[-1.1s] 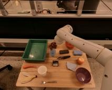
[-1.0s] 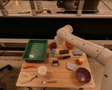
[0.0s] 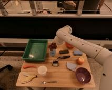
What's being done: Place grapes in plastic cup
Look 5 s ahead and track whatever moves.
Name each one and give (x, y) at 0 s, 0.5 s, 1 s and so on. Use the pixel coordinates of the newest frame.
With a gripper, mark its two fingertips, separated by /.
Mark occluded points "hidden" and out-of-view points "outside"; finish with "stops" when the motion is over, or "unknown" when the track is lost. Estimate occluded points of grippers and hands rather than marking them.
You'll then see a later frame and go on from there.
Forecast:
bunch of dark red grapes: (53, 46) (54, 47) (54, 47) (53, 48) (52, 50) (51, 51) (51, 50) (53, 50) stops
robot's right gripper: (55, 45)/(54, 44) (55, 46)/(55, 45) (56, 46)/(55, 46) (55, 47)/(54, 47) (53, 48)/(53, 47) (53, 49)/(52, 49) (52, 49)/(52, 49) (54, 49)/(53, 48) (54, 49)/(54, 48) (53, 49)/(53, 48) (54, 50)/(51, 47)

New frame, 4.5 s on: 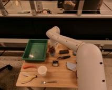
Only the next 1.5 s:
robot's right gripper: (53, 49)/(53, 48) (54, 50)/(51, 47) (57, 52)/(50, 45) (57, 51)/(50, 45)

